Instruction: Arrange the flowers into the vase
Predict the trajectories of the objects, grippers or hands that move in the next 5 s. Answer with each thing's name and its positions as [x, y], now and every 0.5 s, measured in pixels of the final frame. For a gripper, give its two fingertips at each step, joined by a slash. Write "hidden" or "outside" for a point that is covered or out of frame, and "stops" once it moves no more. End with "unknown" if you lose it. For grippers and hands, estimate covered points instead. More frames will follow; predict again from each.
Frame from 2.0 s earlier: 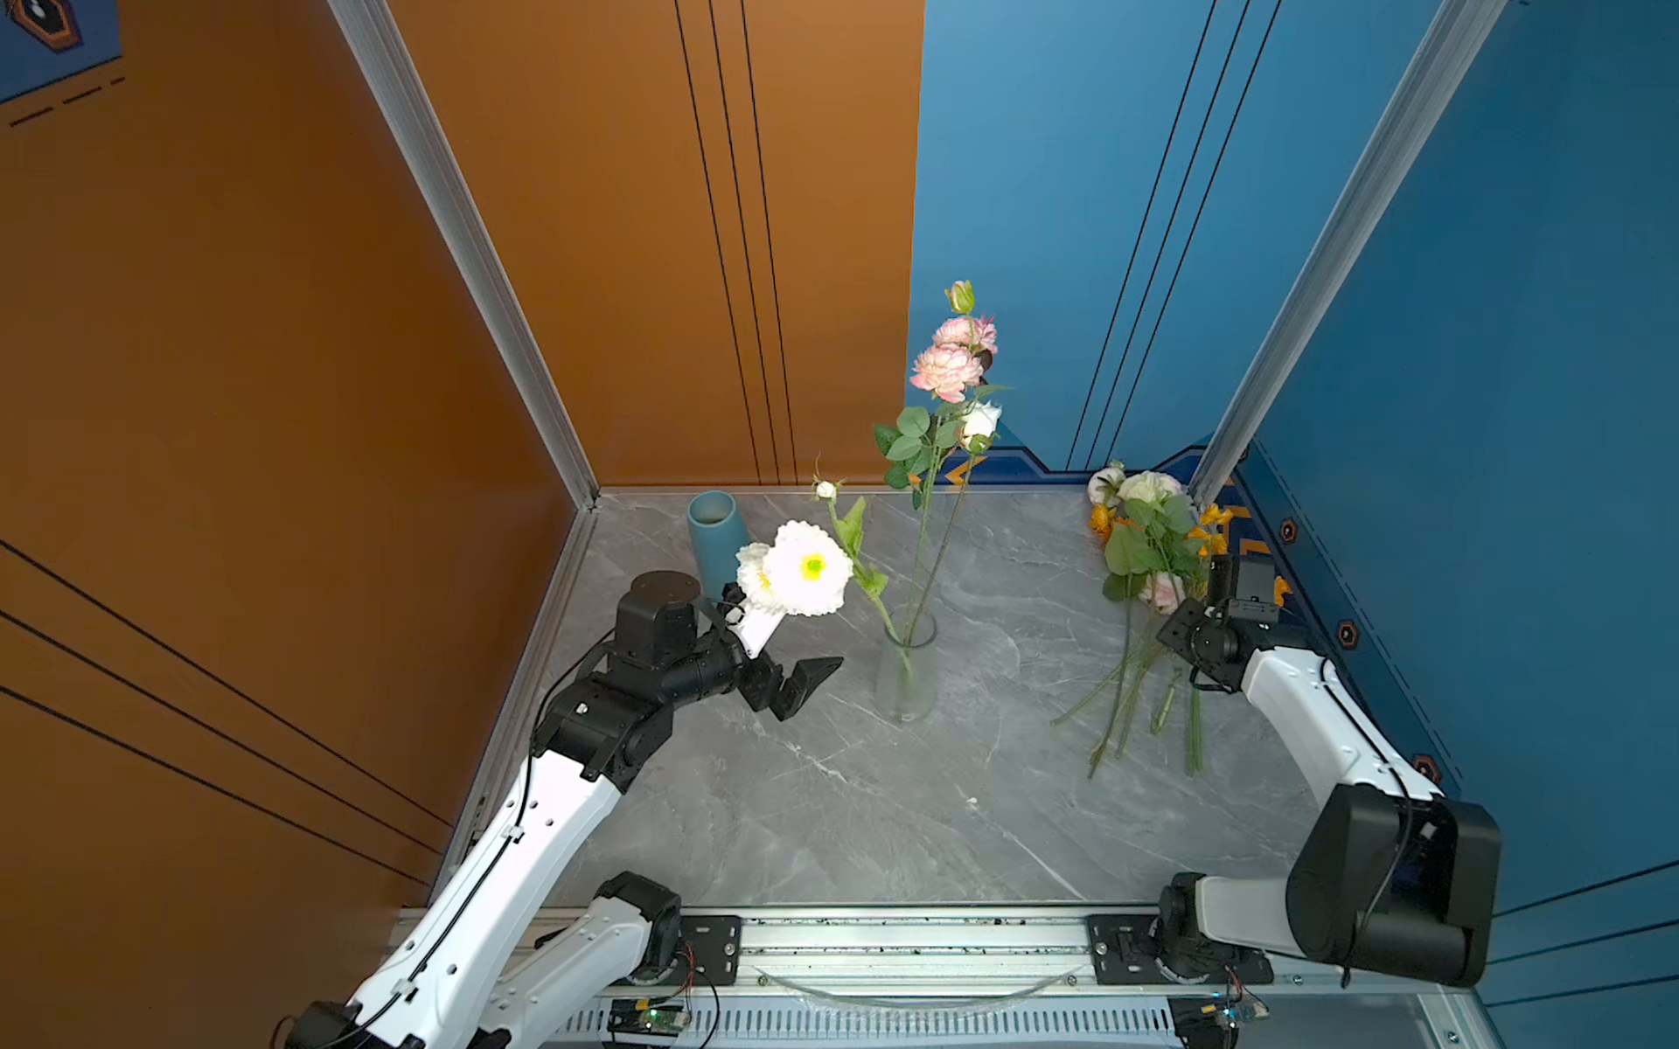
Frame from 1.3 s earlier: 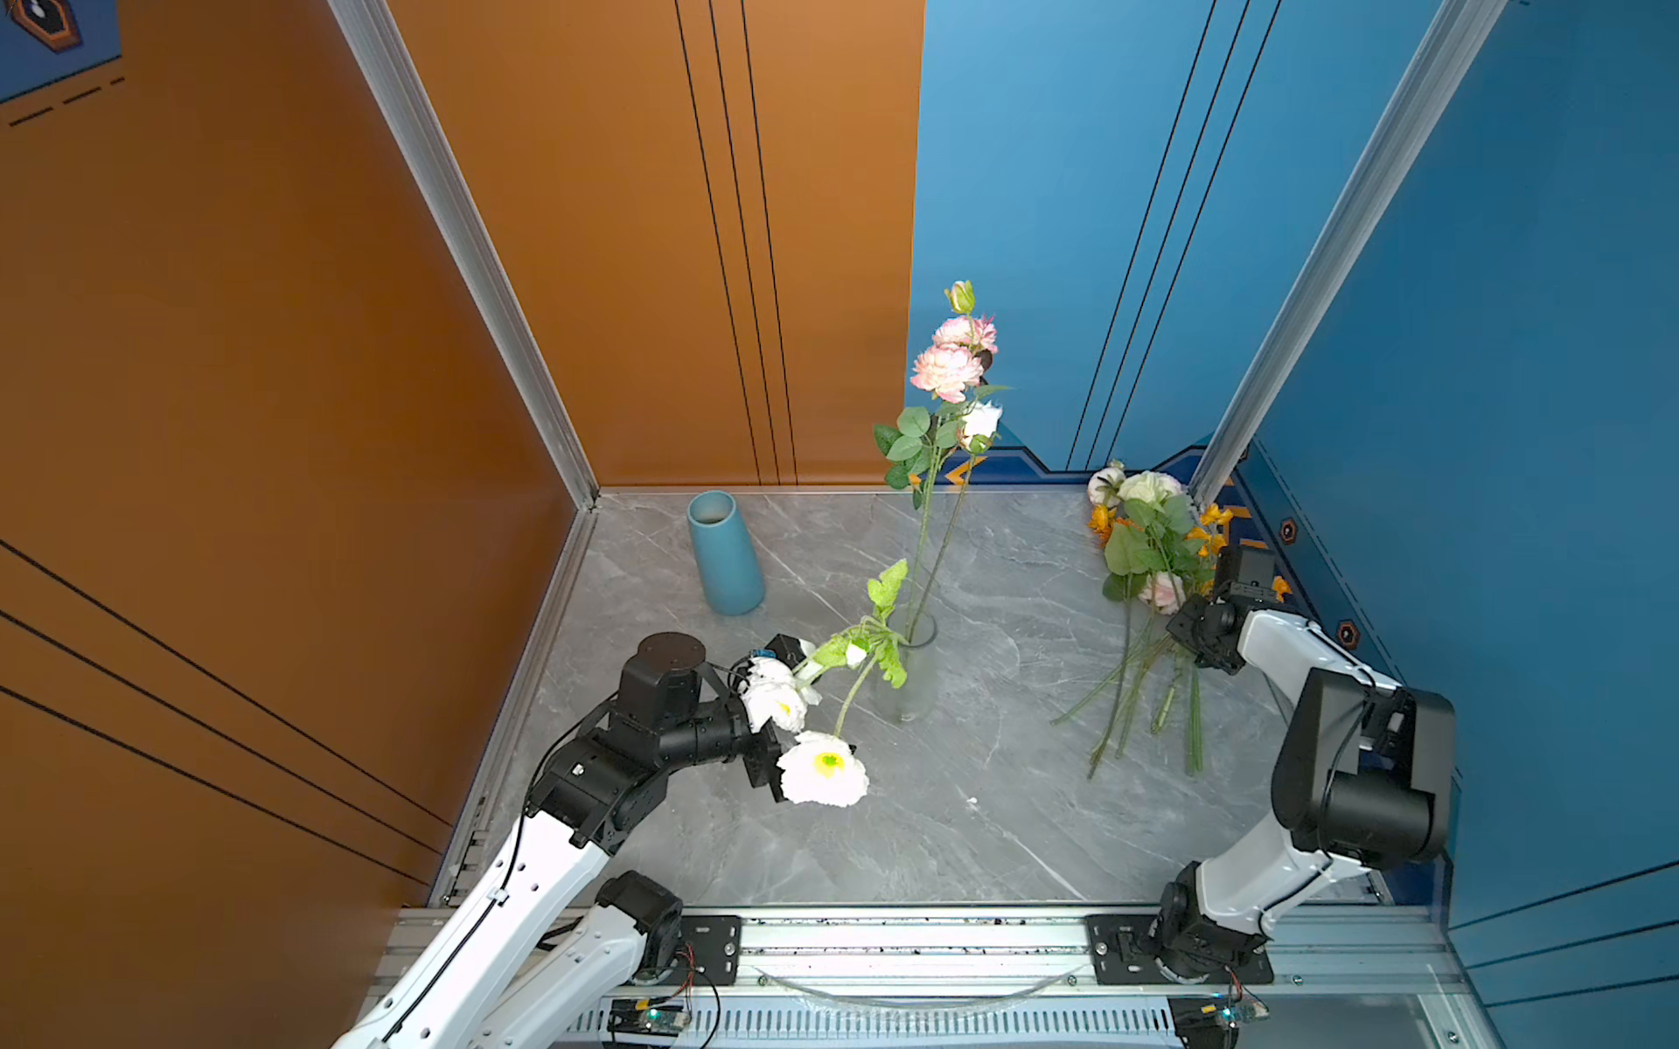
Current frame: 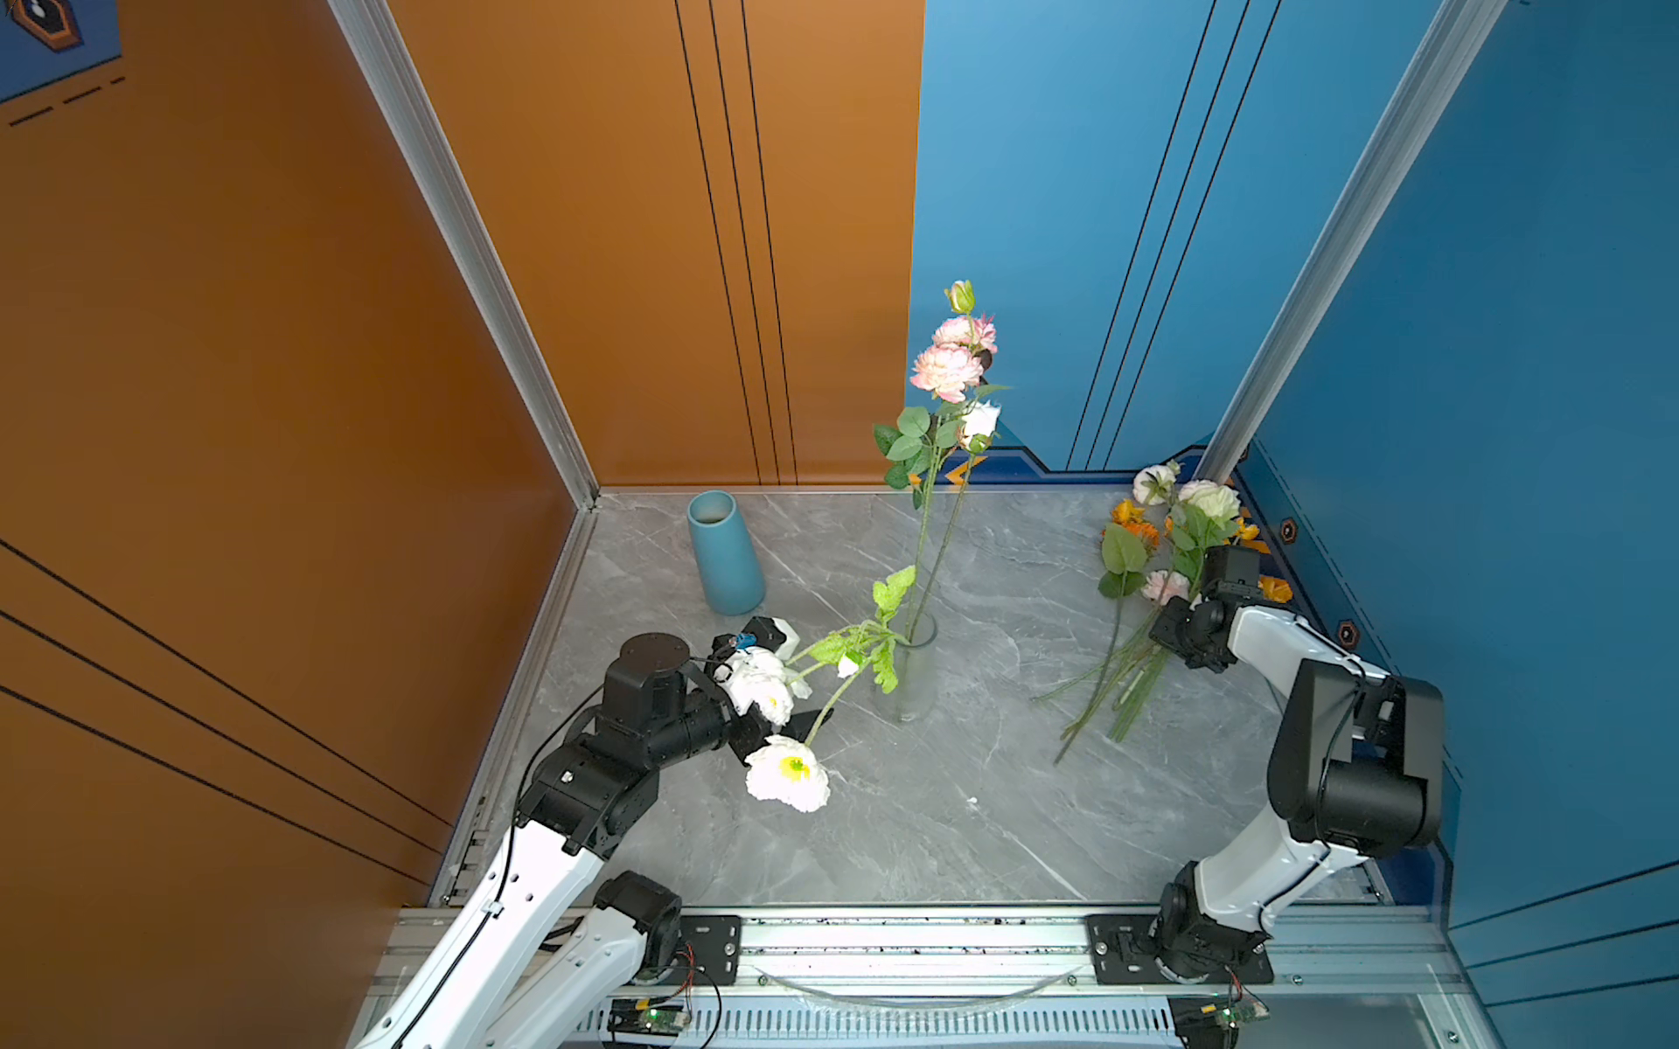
cream rose: [1181, 572] [1144, 581] [1120, 587] [1120, 587] [1118, 585] [1140, 549] [1168, 481] [1163, 409] [1117, 375] [1056, 387] [1012, 424]
robot's left gripper: [782, 652]/[829, 712] [775, 649]/[824, 707] [763, 639]/[816, 692] [764, 641]/[816, 693] [764, 641]/[816, 693] [764, 641]/[816, 693] [760, 639]/[814, 692] [763, 641]/[815, 690] [780, 607]/[821, 643] [804, 583]/[836, 615] [808, 585]/[840, 618]
robot's right gripper: [1171, 638]/[1174, 639] [1145, 594]/[1147, 595] [1150, 564]/[1153, 565] [1118, 608]/[1152, 626] [1114, 618]/[1131, 626] [1117, 618]/[1120, 619] [1142, 555]/[1144, 556] [1064, 508]/[1066, 508] [997, 507]/[1000, 506] [952, 499]/[955, 498] [914, 513]/[917, 512]

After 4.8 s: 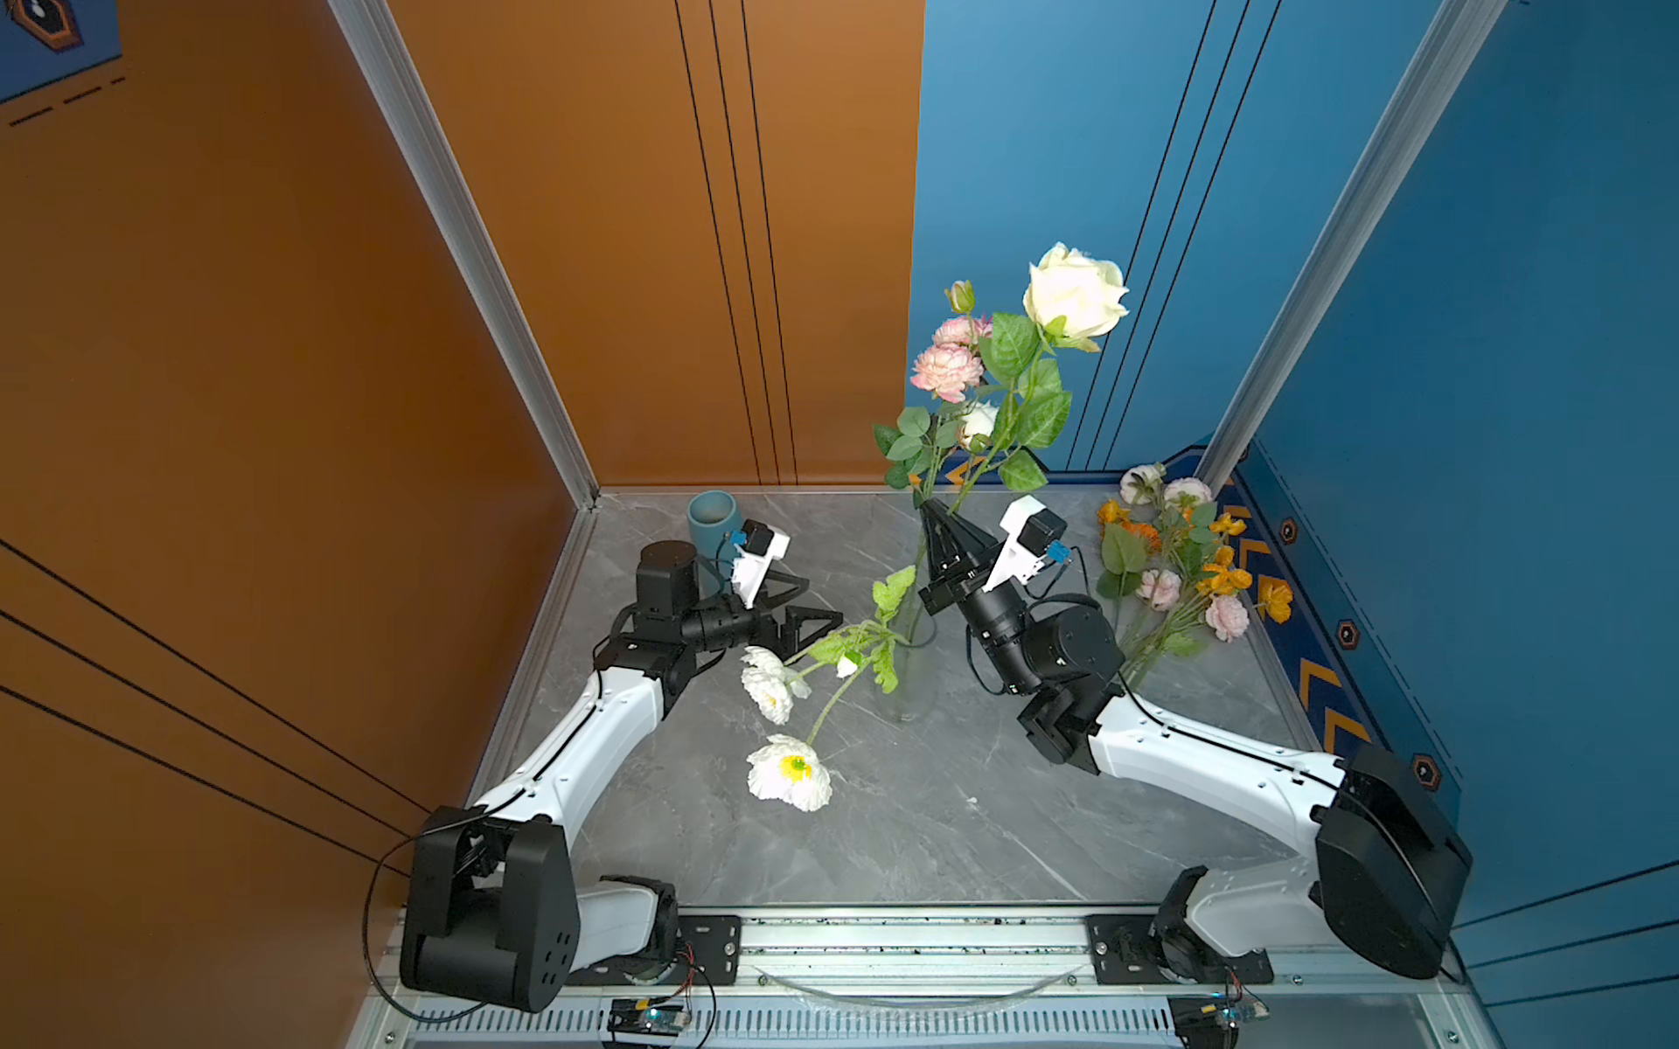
cream rose: [1026, 404] [992, 454] [980, 492] [985, 530] [989, 567] [1001, 596] [1024, 603] stops
robot's left gripper: [808, 585]/[840, 618] [808, 584]/[840, 617] [808, 584]/[840, 617] [808, 584]/[840, 617] [808, 585]/[840, 617] [810, 585]/[841, 618] [811, 584]/[843, 618] [788, 565]/[829, 598] [759, 570]/[809, 591] stops
robot's right gripper: [927, 503]/[930, 502] [908, 544]/[911, 543] [898, 571]/[905, 568] [893, 594]/[923, 582] [898, 594]/[952, 573] [915, 636]/[976, 609] [939, 675]/[999, 649] [1011, 687]/[1077, 690] [1162, 624]/[1191, 655] [1172, 623]/[1185, 642] [1168, 611]/[1178, 626]

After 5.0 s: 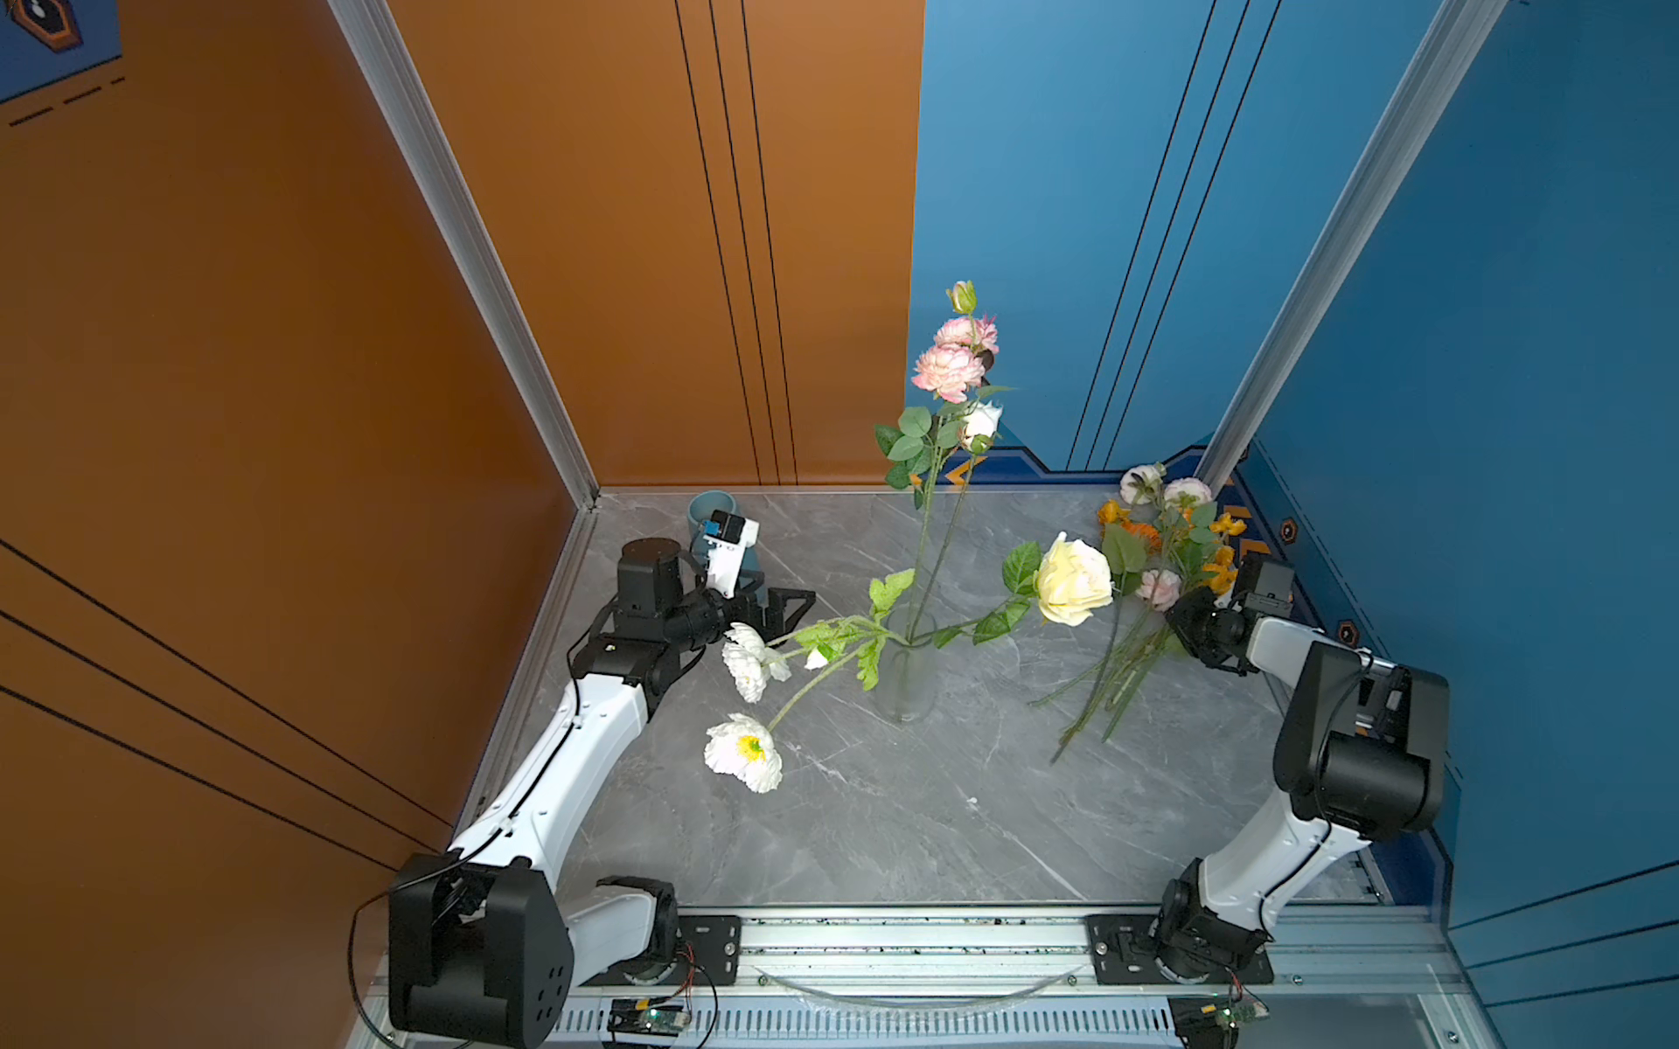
orange poppy stem: [1162, 598] [1162, 598] [1170, 593] [1187, 551] [1188, 514] [1181, 519] [1175, 485] [1126, 439] [1077, 393] [1028, 346] [1103, 312]
pale pink two-bloom flower stem: [1139, 582] [1139, 582] [1139, 582] [1131, 577] [1120, 556] [1099, 551] [1039, 666] stops
robot's left gripper: [764, 578]/[812, 597] [764, 576]/[812, 595] [764, 576]/[812, 595] [764, 575]/[812, 595] [763, 573]/[811, 594] [761, 568]/[809, 589] [733, 570]/[789, 587] [746, 648]/[800, 664] [766, 637]/[815, 664] stops
robot's right gripper: [1167, 612]/[1177, 626] [1159, 615]/[1164, 622] [1161, 602]/[1163, 605] [1169, 574]/[1171, 576] [1177, 550]/[1179, 552] [1183, 574]/[1186, 576] [1167, 557]/[1170, 559] [1174, 526]/[1177, 527] [1109, 508]/[1112, 507] [1043, 485]/[1046, 483] [1076, 444]/[1078, 443]

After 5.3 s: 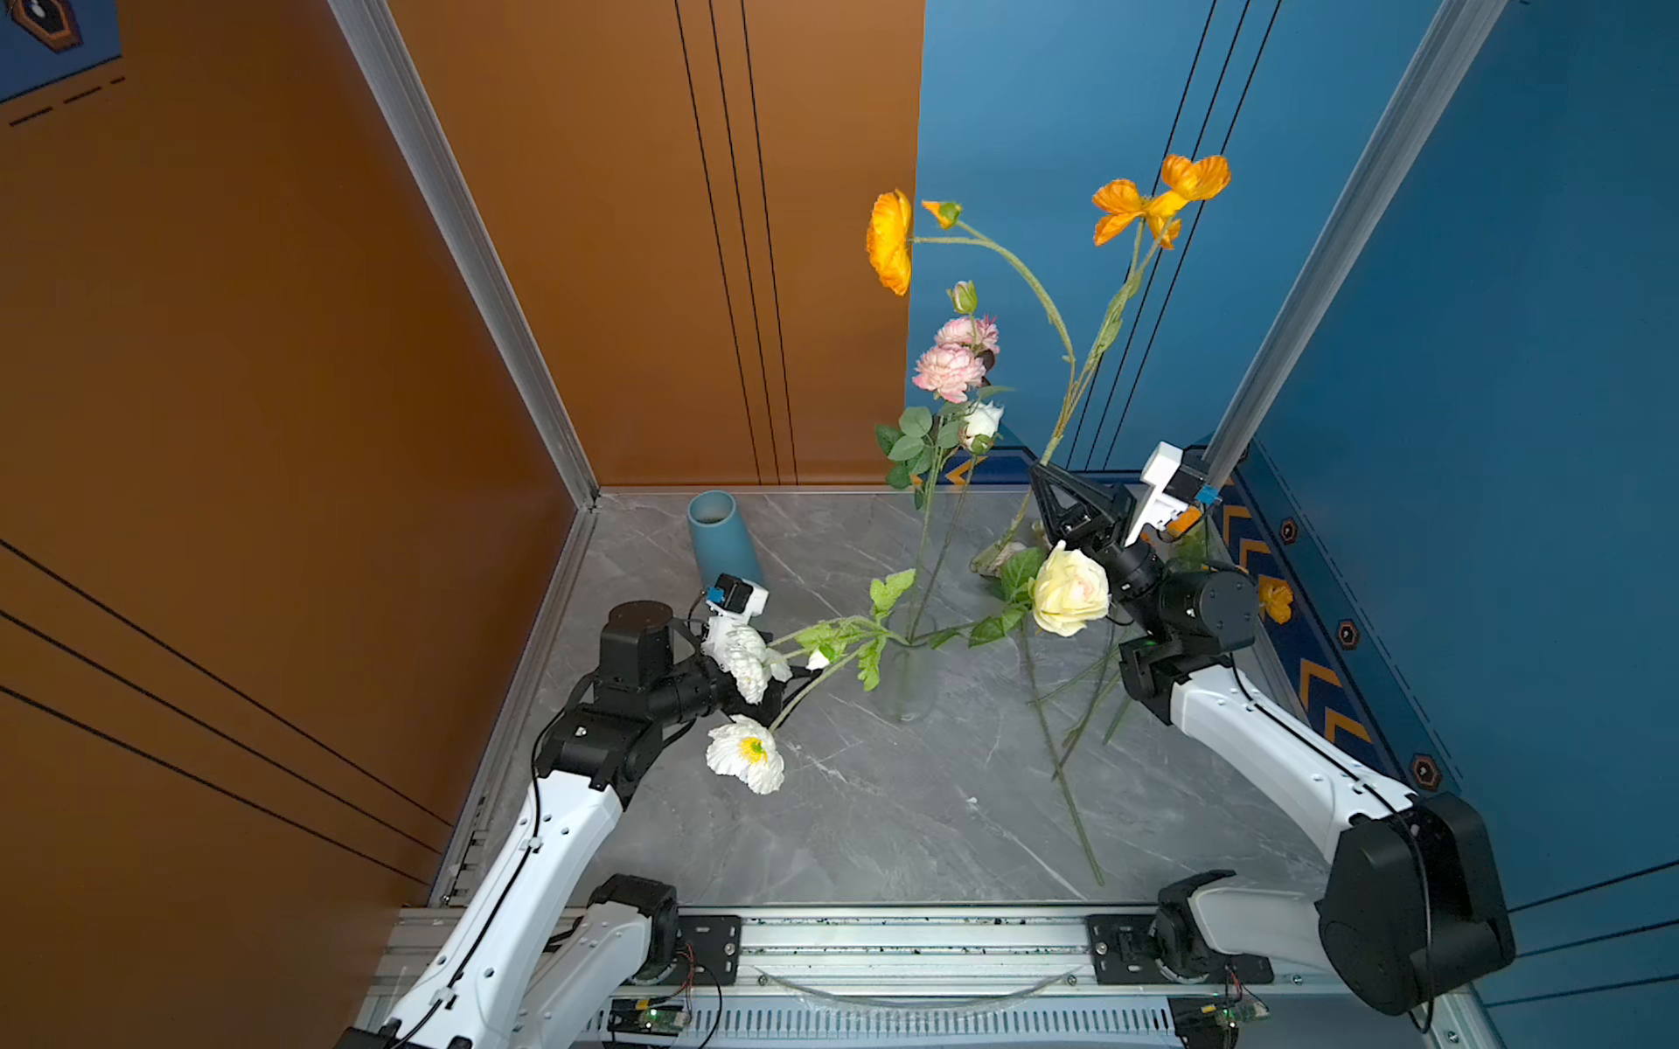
cream rose: [1026, 606] [1023, 608] [1004, 620] [992, 611] [1007, 624] [997, 624] [1012, 620] [1018, 614] stops
orange poppy stem: [1057, 320] [926, 383] [866, 438] [816, 493] [813, 538] [819, 545] stops
robot's left gripper: [772, 640]/[819, 674] [773, 640]/[819, 674] [773, 640]/[819, 675] [777, 642]/[823, 677] [781, 644]/[826, 681] [784, 648]/[829, 685] [793, 655]/[837, 693] [807, 658]/[856, 697] [847, 645]/[895, 691] [872, 624]/[917, 670] [894, 609]/[937, 656]
robot's right gripper: [1034, 467]/[1036, 464] [961, 505]/[962, 503] [913, 548]/[914, 546] [895, 575]/[897, 573] [893, 589]/[902, 576] [909, 597]/[931, 568] [1000, 582]/[1060, 565] [1049, 657]/[1109, 658] [1007, 727]/[1057, 704] [964, 752]/[1010, 716] [959, 748]/[1004, 712]

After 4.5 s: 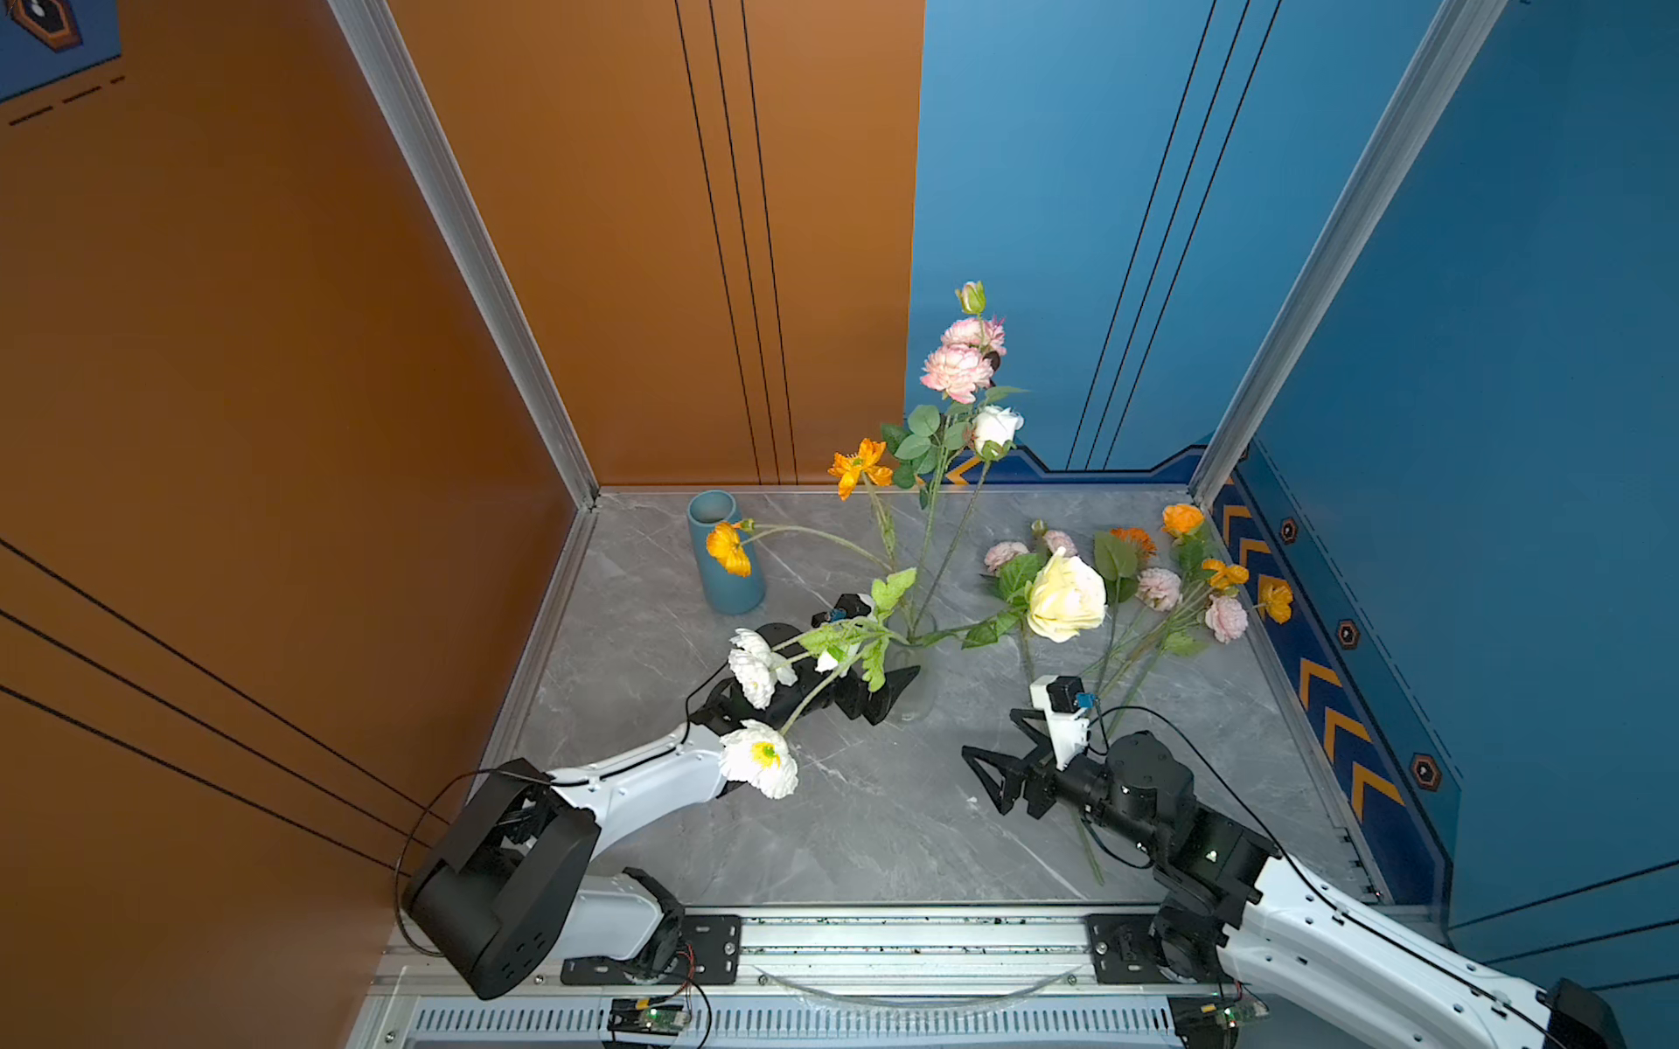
clear glass vase: [908, 669] [910, 669] [911, 669] [913, 666] [923, 619] [897, 536] [885, 507] [889, 512] stops
tall pink and white flower spray: [950, 459] [952, 459] [955, 459] [960, 459] [984, 412] [933, 337] [908, 318] [910, 327] stops
white poppy stem: [805, 682] [805, 677] [805, 672] [805, 679] [847, 601] [847, 513] [841, 480] [840, 475] [851, 469] [874, 472] [893, 478]
cream rose: [1023, 611] [1024, 608] [1025, 605] [1028, 611] [1044, 553] [1005, 447] [977, 405] [966, 406] [973, 403] [985, 398] [992, 393]
orange poppy stem: [824, 545] [826, 545] [828, 544] [829, 540] [847, 493] [825, 420] stops
robot's left gripper: [872, 624]/[917, 670] [893, 609]/[937, 656] [902, 608]/[940, 649] [917, 613]/[944, 648] [928, 563]/[957, 594] [905, 462]/[936, 486] [887, 456]/[918, 475] [889, 459]/[920, 478] [890, 434]/[934, 464] [877, 484]/[920, 512] [847, 526]/[898, 559]
robot's right gripper: [964, 752]/[1010, 716] [959, 748]/[1004, 712] [955, 747]/[1000, 711] [951, 742]/[997, 706] [1011, 652]/[1065, 640] [977, 607]/[1026, 596] [958, 586]/[1005, 573] [958, 589]/[1005, 576] [960, 601]/[1007, 589] [976, 611]/[1024, 599] [970, 654]/[1020, 638]

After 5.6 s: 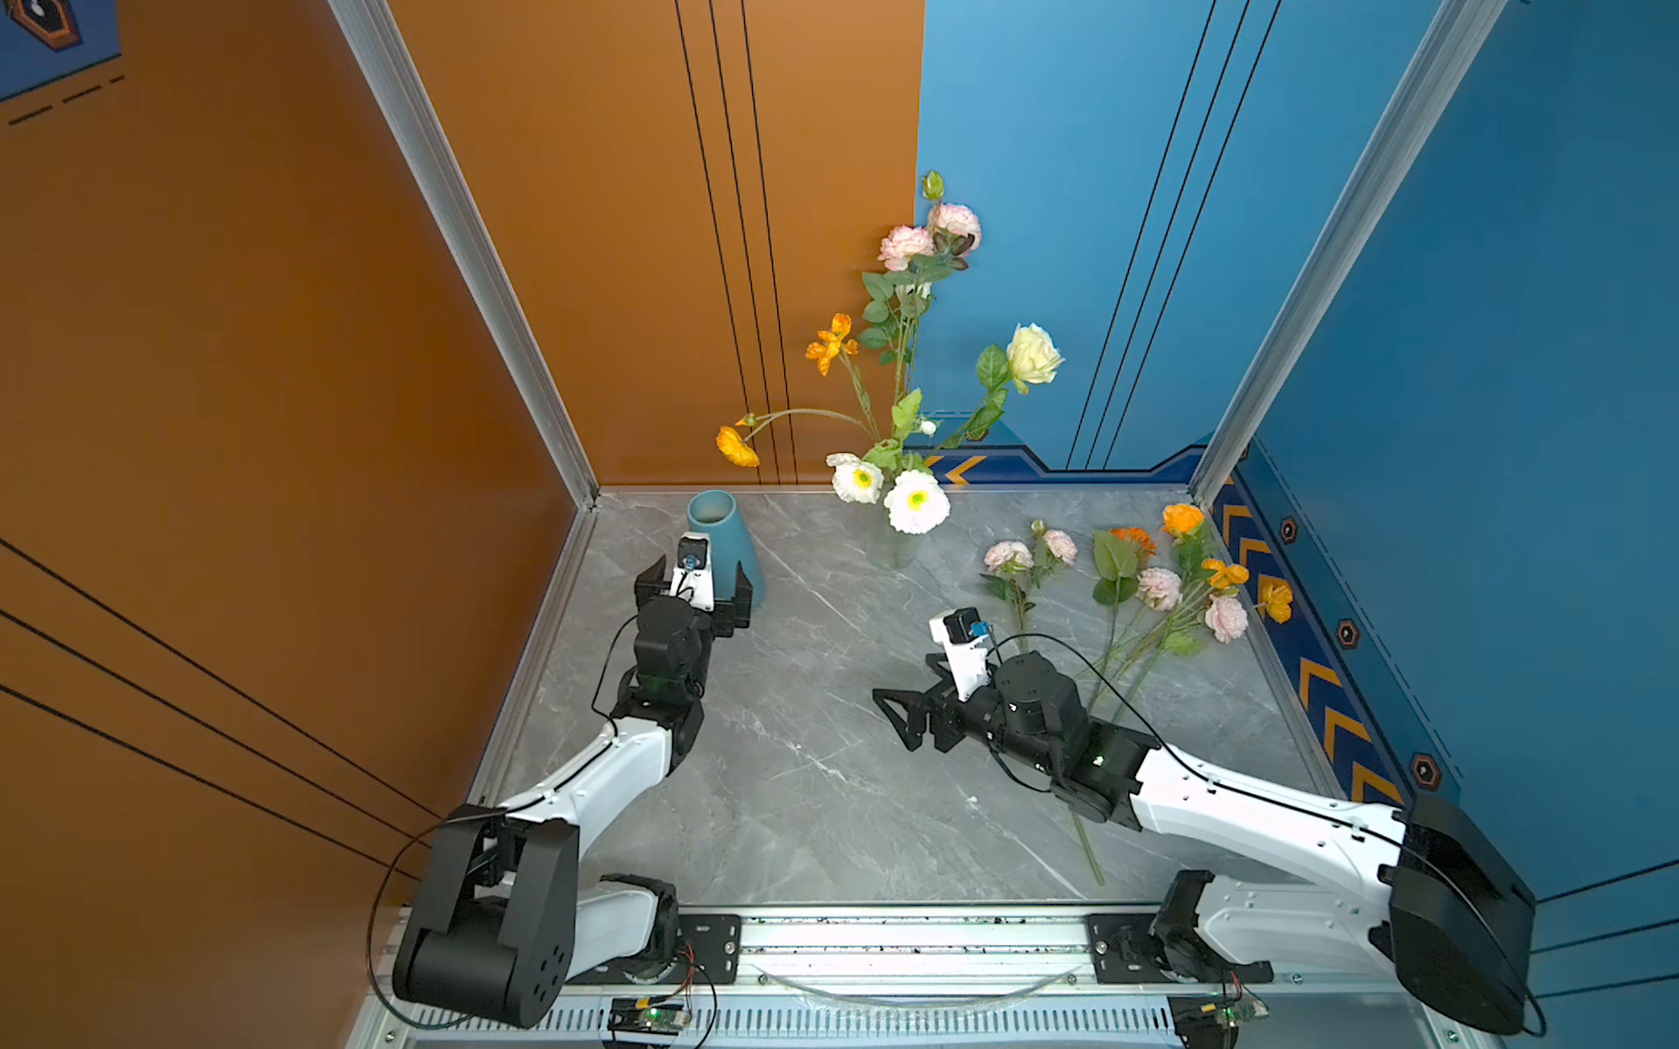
teal vase: [727, 553] [727, 553] [739, 566] [791, 625] [847, 671] [904, 717] [916, 727] stops
robot's left gripper: [669, 560]/[740, 566] [674, 520]/[738, 524] [700, 520]/[750, 524] [790, 599]/[840, 623] [888, 674]/[934, 720] [903, 676]/[948, 721] [909, 678]/[954, 723] [908, 667]/[959, 723] [885, 617]/[930, 697] [902, 670]/[917, 756] [895, 664]/[914, 753]
robot's right gripper: [876, 695]/[926, 662] [850, 694]/[899, 660] [853, 688]/[901, 658] [936, 672]/[990, 660] [1027, 715]/[1084, 720] [1023, 722]/[1082, 730] [1021, 722]/[1080, 730] [1020, 722]/[1080, 730] [1029, 706]/[1068, 713] [1015, 672]/[1037, 674] [1028, 666]/[1045, 668]

